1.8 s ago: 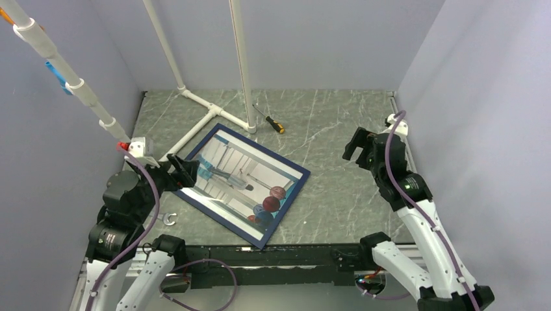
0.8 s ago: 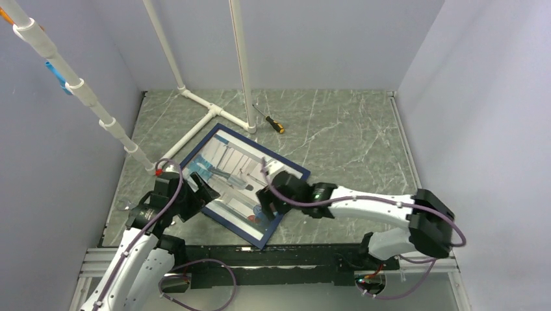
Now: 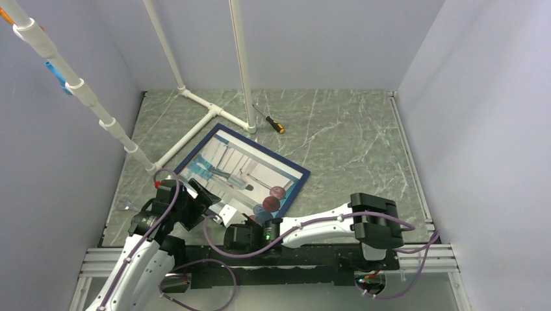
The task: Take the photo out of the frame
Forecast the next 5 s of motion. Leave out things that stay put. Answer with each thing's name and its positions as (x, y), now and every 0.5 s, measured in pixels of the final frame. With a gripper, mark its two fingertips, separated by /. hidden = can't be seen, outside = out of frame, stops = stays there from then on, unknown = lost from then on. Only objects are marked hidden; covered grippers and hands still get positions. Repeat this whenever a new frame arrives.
blue picture frame with brown backing: (239, 182) (239, 181) (238, 180) (236, 179) (234, 178) (235, 177) (233, 179) (231, 181) (231, 180) (231, 178) (231, 175)
robot's left gripper: (204, 217)/(219, 199) (204, 217)/(219, 199) (204, 218)/(218, 200) (202, 220)/(215, 201) (214, 210)/(219, 198) (215, 205)/(218, 200) (211, 204)/(214, 199) (207, 198)/(209, 194) (206, 197)/(208, 192) (204, 197)/(210, 183) (177, 184)/(186, 173)
robot's right gripper: (245, 242)/(252, 232) (246, 242)/(251, 235) (247, 240)/(251, 235) (241, 234)/(245, 229) (241, 233)/(245, 228) (240, 232)/(245, 226) (257, 234)/(270, 207) (255, 245)/(264, 218) (243, 233)/(252, 214) (244, 227)/(247, 220) (256, 217)/(260, 209)

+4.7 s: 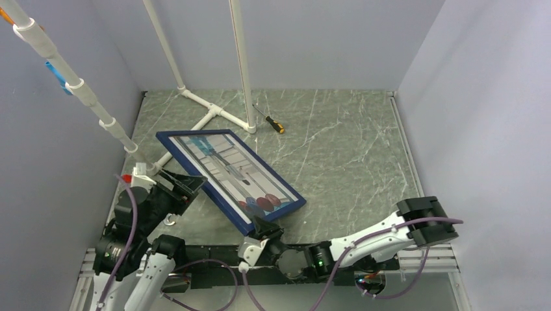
blue picture frame with brown backing: (231, 178) (230, 173) (228, 172) (233, 179) (239, 176) (240, 181) (238, 184) (232, 192) (232, 190) (233, 186) (234, 186)
robot's left gripper: (197, 191)/(205, 177) (157, 187)/(169, 176) (160, 192)/(172, 179) (165, 194)/(176, 180) (176, 196)/(186, 182) (184, 196)/(193, 182) (190, 195)/(199, 182) (192, 195)/(202, 181) (194, 196)/(204, 182) (195, 197)/(207, 184) (208, 195)/(223, 184)
robot's right gripper: (248, 224)/(251, 217) (262, 207)/(268, 199) (270, 194)/(275, 187) (285, 191)/(289, 190) (297, 184)/(300, 185) (299, 188)/(301, 192) (297, 190)/(299, 193) (293, 195)/(296, 198) (294, 191)/(297, 195) (301, 175)/(316, 181) (302, 150)/(323, 153)

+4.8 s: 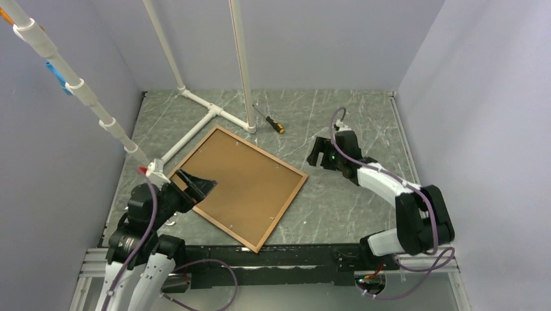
black and orange screwdriver: (269, 119) (269, 119) (269, 119) (269, 119) (269, 119) (277, 126) (284, 143) (285, 163) (270, 186) (266, 189) (267, 191)
robot's left gripper: (201, 192)/(215, 181) (217, 197)/(232, 187) (214, 190)/(229, 185) (213, 190)/(230, 187) (222, 203)/(235, 198) (220, 198)/(233, 192) (231, 194)/(239, 186) (252, 192)/(258, 182) (265, 181)/(268, 171) (266, 174)/(266, 174) (262, 176)/(262, 175)
robot's right gripper: (308, 159)/(327, 163) (291, 137)/(311, 140) (284, 132)/(300, 135) (272, 129)/(287, 129) (273, 130)/(281, 128) (275, 133)/(281, 131) (300, 150)/(307, 150) (292, 178)/(297, 176) (281, 197)/(285, 193) (275, 200)/(286, 192) (266, 197)/(284, 189)

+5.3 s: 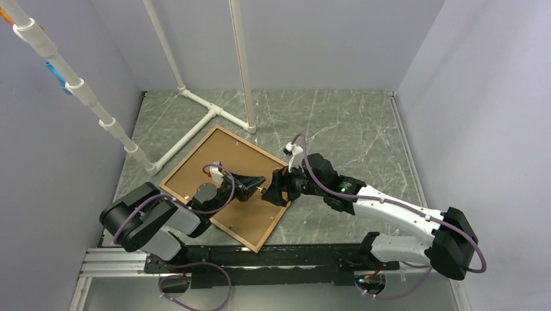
black and orange screwdriver: (268, 192) (270, 192) (280, 192) (291, 191) (299, 189) (300, 187) (296, 184) (294, 182) stops
robot's left gripper: (264, 177)/(264, 177) (267, 178)/(267, 178) (265, 178)/(265, 177) (243, 184)/(250, 175) (216, 211)/(229, 203) (210, 221)/(222, 212) (207, 223)/(219, 213) (205, 224)/(218, 215) (205, 225)/(218, 215) (204, 226)/(217, 216) (208, 224)/(215, 219)
robot's right gripper: (262, 196)/(276, 188) (262, 201)/(270, 194) (264, 200)/(267, 197) (284, 193)/(289, 191) (299, 194)/(304, 191) (302, 192)/(307, 189) (297, 189)/(302, 187) (294, 186)/(298, 183) stops

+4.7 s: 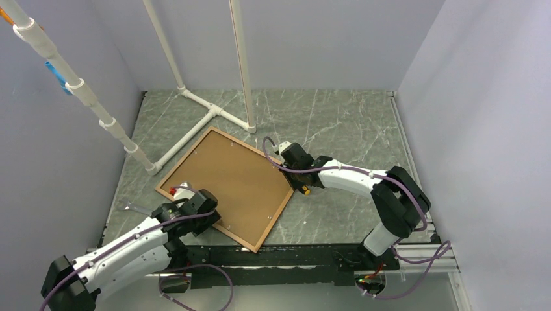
black and orange screwdriver: (292, 179) (292, 177) (292, 176) (291, 175) (272, 159) (263, 156) (259, 154) (256, 151) (261, 144) (267, 137) (283, 141)
robot's right gripper: (292, 183)/(296, 180) (292, 182)/(296, 179) (292, 180)/(296, 176) (292, 179)/(296, 175) (277, 164)/(280, 160) (265, 165)/(269, 161) (259, 161)/(262, 158) (257, 158)/(260, 155) (255, 157)/(258, 154) (254, 155)/(257, 152) (283, 144)/(288, 141)

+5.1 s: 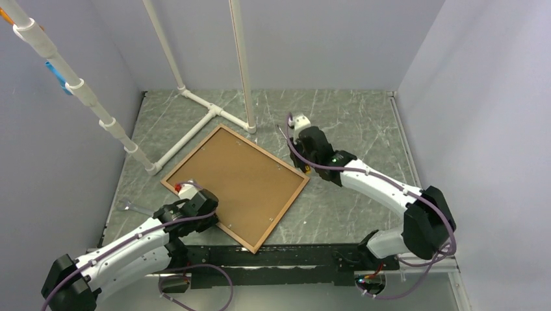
blue picture frame with brown backing: (236, 185) (238, 185) (238, 185) (239, 185) (239, 185) (244, 184) (260, 179) (271, 176) stops
black and orange screwdriver: (294, 149) (309, 163) (318, 164) (326, 165) (336, 167) (347, 167) (354, 170) (350, 181) (339, 196) (331, 205) (330, 205)
robot's left gripper: (210, 221)/(217, 217) (219, 220)/(233, 215) (253, 217)/(268, 219) (274, 222)/(287, 227) (273, 224)/(281, 227) (285, 221)/(287, 222) (308, 205)/(310, 205) (323, 189)/(334, 187) (296, 194)/(307, 197) (279, 209)/(287, 212) (284, 210)/(287, 211)
robot's right gripper: (291, 155)/(296, 153) (305, 169)/(310, 167) (313, 169)/(318, 167) (321, 169)/(327, 168) (333, 171)/(338, 170) (341, 172)/(346, 172) (346, 174)/(352, 174) (347, 184)/(353, 185) (329, 209)/(335, 209) (329, 216)/(335, 216) (328, 214)/(334, 215)

